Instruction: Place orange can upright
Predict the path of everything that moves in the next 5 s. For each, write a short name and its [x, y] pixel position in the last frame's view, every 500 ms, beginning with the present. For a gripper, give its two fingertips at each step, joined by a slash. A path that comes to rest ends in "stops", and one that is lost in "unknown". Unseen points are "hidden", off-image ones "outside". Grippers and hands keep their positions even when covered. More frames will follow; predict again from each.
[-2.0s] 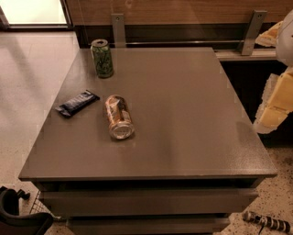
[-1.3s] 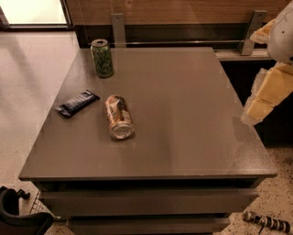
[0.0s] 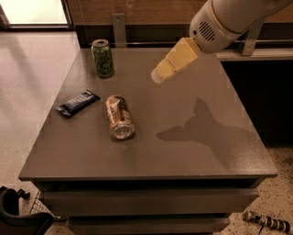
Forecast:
robot gripper: [155, 78]/[201, 40] [146, 79]/[196, 45] [139, 80]/[193, 53] [127, 82]/[186, 64] [113, 89]/[175, 73] [100, 99]/[166, 82] [86, 111]/[156, 94] [86, 121]/[156, 106] [88, 124]/[155, 111] [92, 123]/[150, 112] [103, 123]/[143, 112]

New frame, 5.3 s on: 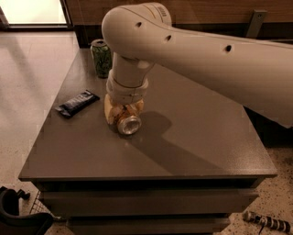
orange can: [125, 114] [122, 115] [129, 109] [141, 99] [151, 90] [149, 88] [148, 84] [151, 80] [153, 78] [154, 78] [150, 79]
robot gripper: [110, 123]/[138, 112] [108, 123]/[137, 113] [115, 115]/[143, 105] [127, 104]/[153, 93] [135, 93]/[161, 84] [132, 90]/[160, 81] [130, 86]/[160, 77] [135, 80]/[164, 73] [137, 79]/[166, 71] [138, 81]/[166, 70] [134, 82]/[163, 72]

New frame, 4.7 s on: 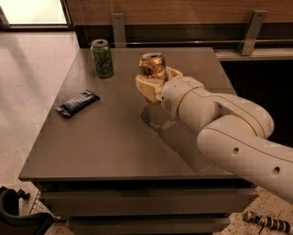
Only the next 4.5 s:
orange can: [153, 78] [146, 80] [137, 81] [133, 85] [128, 95] [125, 103] [126, 108] stops
robot gripper: [137, 81]/[166, 71] [131, 82]/[159, 72] [121, 84]/[149, 73] [117, 89]/[145, 76] [113, 98]/[140, 86] [110, 106]/[137, 95] [110, 112]/[139, 101] [109, 112]/[139, 101] [107, 113]/[139, 100] [106, 113]/[139, 100]

